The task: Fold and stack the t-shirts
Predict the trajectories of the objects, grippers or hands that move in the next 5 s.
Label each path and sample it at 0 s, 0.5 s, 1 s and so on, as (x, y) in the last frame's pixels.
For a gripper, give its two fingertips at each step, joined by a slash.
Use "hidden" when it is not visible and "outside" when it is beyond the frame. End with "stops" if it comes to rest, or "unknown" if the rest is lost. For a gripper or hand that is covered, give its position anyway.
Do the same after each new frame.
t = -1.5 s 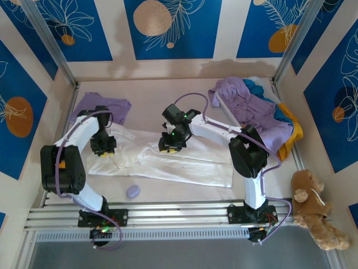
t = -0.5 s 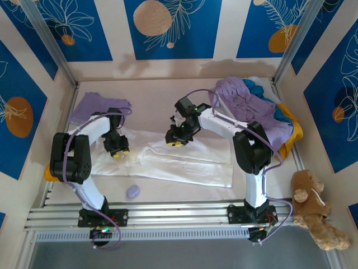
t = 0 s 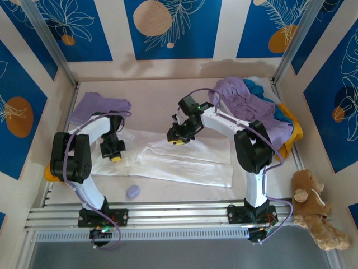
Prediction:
white t-shirt with black print: (160, 156) (160, 156) (160, 156) (160, 156) (165, 157) (166, 157) (167, 155) (175, 151) (189, 145) stops
robot's left gripper: (117, 160)/(117, 160) (101, 169)/(108, 168) (111, 155)/(118, 153) (138, 156)/(138, 156) (148, 160)/(149, 159) (136, 150)/(136, 150) (138, 151)/(138, 151) (149, 138)/(149, 138) (166, 124)/(169, 124) (159, 124)/(162, 124) (155, 131)/(158, 131)
robot's right gripper: (169, 142)/(174, 143) (168, 143)/(173, 144) (172, 147)/(178, 147) (185, 153)/(191, 154) (193, 153)/(199, 154) (197, 154)/(203, 155) (200, 154)/(206, 156) (206, 155)/(212, 157) (208, 160)/(214, 163) (207, 162)/(213, 164) (210, 159)/(216, 162)

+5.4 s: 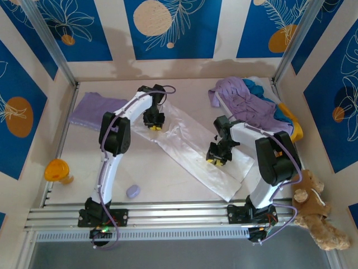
white t-shirt with black print: (189, 144) (188, 141) (188, 141) (187, 140) (184, 140) (182, 140) (182, 140) (179, 141) stops
robot's left gripper: (155, 129)/(158, 129) (158, 120)/(163, 120) (158, 120)/(163, 119) (159, 127)/(164, 125) (161, 113)/(165, 111) (159, 107)/(164, 104) (160, 121)/(165, 119) (160, 118)/(165, 116) (153, 122)/(159, 120) (148, 173)/(155, 173) (147, 192)/(156, 191)
robot's right gripper: (209, 162)/(215, 164) (198, 169)/(204, 170) (208, 157)/(214, 160) (207, 164)/(213, 167) (187, 168)/(192, 170) (187, 167)/(192, 169) (191, 174)/(196, 177) (184, 178)/(189, 181) (199, 178)/(208, 182) (214, 189)/(223, 192) (211, 187)/(220, 189)

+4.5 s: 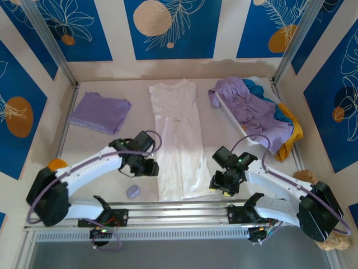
white t-shirt with black print: (178, 141) (178, 141) (178, 141) (178, 141) (178, 141) (178, 136) (177, 126) (176, 121) (176, 117) stops
robot's left gripper: (148, 173)/(155, 173) (147, 192)/(156, 191) (155, 194)/(163, 193) (157, 197)/(163, 196) (161, 195)/(162, 195) (159, 171)/(160, 171) (155, 144)/(155, 144) (156, 123)/(156, 123) (154, 116)/(154, 116) (149, 107)/(154, 103) (151, 125)/(157, 121)
robot's right gripper: (214, 189)/(223, 192) (211, 187)/(219, 189) (211, 188)/(217, 190) (210, 191)/(216, 192) (211, 192)/(212, 192) (207, 174)/(208, 175) (198, 140)/(199, 140) (198, 122)/(198, 122) (197, 110)/(197, 110) (194, 106)/(201, 109) (195, 123)/(202, 127)

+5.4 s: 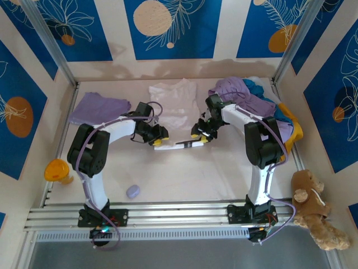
white t-shirt with black print: (176, 115) (176, 117) (177, 132) (176, 146) (177, 149) (177, 150) (177, 150) (178, 150) (178, 150) (179, 149) (180, 146)
robot's left gripper: (161, 142)/(168, 138) (160, 146)/(166, 144) (157, 162)/(164, 160) (156, 177)/(162, 174) (147, 185)/(154, 183) (146, 187)/(152, 185) (148, 187)/(153, 185) (152, 186)/(154, 185) (154, 184)/(154, 184) (156, 175)/(156, 175) (153, 178)/(153, 178)
robot's right gripper: (193, 137)/(200, 140) (193, 144)/(199, 147) (191, 165)/(197, 167) (192, 179)/(199, 181) (207, 187)/(214, 189) (206, 189)/(213, 191) (202, 187)/(208, 189) (202, 187)/(204, 188) (204, 186)/(204, 186) (206, 182)/(206, 183) (210, 189)/(210, 190)

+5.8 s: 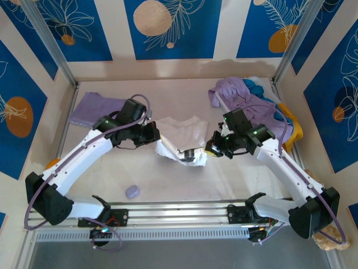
white t-shirt with black print: (181, 141) (181, 138) (181, 136) (181, 130) (179, 119) (173, 110) (173, 109) (173, 110) (173, 126) (173, 145) (173, 148)
robot's left gripper: (159, 137)/(159, 137) (158, 126)/(158, 126) (157, 112)/(158, 112) (163, 105)/(163, 105) (161, 99)/(161, 99) (151, 93)/(155, 91) (143, 97)/(149, 92) (161, 113)/(168, 110) (158, 128)/(165, 124) (157, 154)/(165, 151) (134, 145)/(140, 140)
robot's right gripper: (206, 150)/(206, 151) (208, 138)/(208, 138) (210, 129)/(210, 130) (212, 116)/(213, 116) (208, 102)/(209, 102) (199, 88)/(206, 91) (193, 101)/(201, 104) (188, 116)/(195, 119) (189, 135)/(196, 138) (198, 162)/(206, 165) (164, 145)/(173, 145)

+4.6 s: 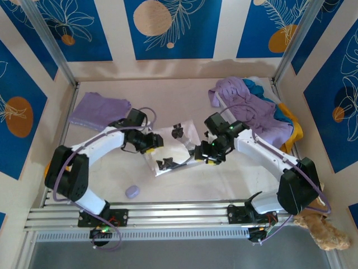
robot's left gripper: (154, 150)/(162, 146) (133, 149)/(138, 144) (130, 148)/(134, 142) (131, 151)/(135, 146) (131, 152)/(135, 147) (133, 153)/(137, 148) (140, 151)/(143, 148) (148, 146)/(148, 145) (151, 146)/(151, 146) (154, 143)/(154, 143) (153, 145)/(156, 142)
robot's right gripper: (197, 160)/(206, 162) (158, 146)/(167, 145) (153, 160)/(160, 158) (152, 160)/(160, 157) (151, 160)/(159, 158) (157, 158)/(157, 158) (158, 154)/(158, 154) (157, 154)/(158, 154) (158, 152)/(158, 152) (155, 155)/(155, 155) (155, 159)/(157, 159)

